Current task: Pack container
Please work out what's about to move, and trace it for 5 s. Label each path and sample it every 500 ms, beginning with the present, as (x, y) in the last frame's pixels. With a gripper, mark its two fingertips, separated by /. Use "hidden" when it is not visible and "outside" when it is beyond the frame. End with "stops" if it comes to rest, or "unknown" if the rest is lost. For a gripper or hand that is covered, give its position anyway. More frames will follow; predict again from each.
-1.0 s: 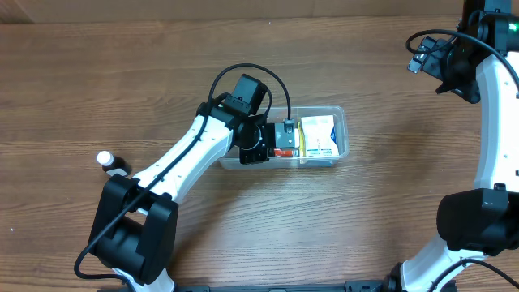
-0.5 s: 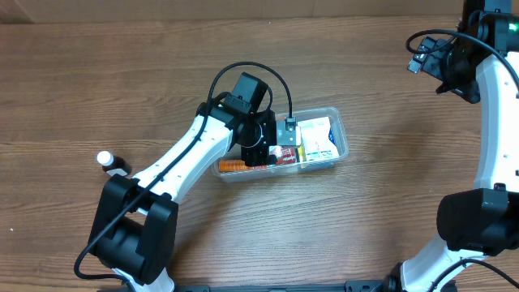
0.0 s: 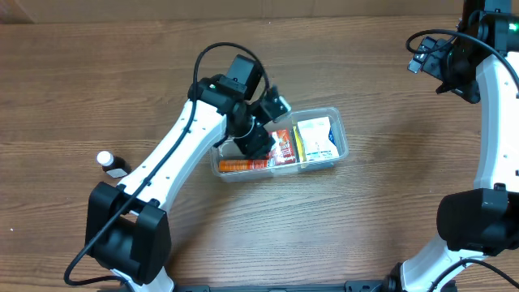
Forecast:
orange tube: (247, 165) (244, 161) (242, 153) stops
dark bottle with white cap: (114, 165) (114, 165) (114, 165) (114, 165) (114, 165) (118, 162) (129, 156) (218, 105) (233, 118) (232, 132) (233, 133)
robot's left gripper: (253, 131)/(270, 152) (223, 128)/(246, 149) (226, 122)/(247, 139) (124, 120)/(169, 110) (97, 157)/(136, 139) (106, 163)/(132, 153) (122, 154)/(128, 151) (208, 84)/(215, 85) (227, 112)/(234, 113) (230, 128)/(237, 129) (220, 120)/(247, 123)

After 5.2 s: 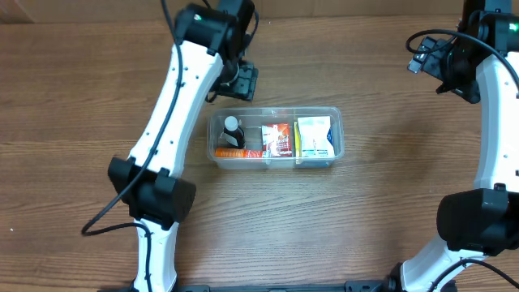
robot's left gripper: (214, 92)/(246, 96) (129, 72)/(191, 70) (127, 70)/(188, 68) (130, 134)/(180, 136) (139, 171)/(184, 173) (135, 173)/(180, 174) stops
robot's right gripper: (415, 68)/(456, 89) (415, 68)/(456, 89) (415, 68)/(456, 89) (415, 68)/(456, 89) (415, 68)/(456, 89) (415, 68)/(456, 89) (415, 68)/(456, 89) (482, 84)/outside (379, 158)/(418, 156) (368, 167)/(404, 163) (371, 166)/(410, 163)

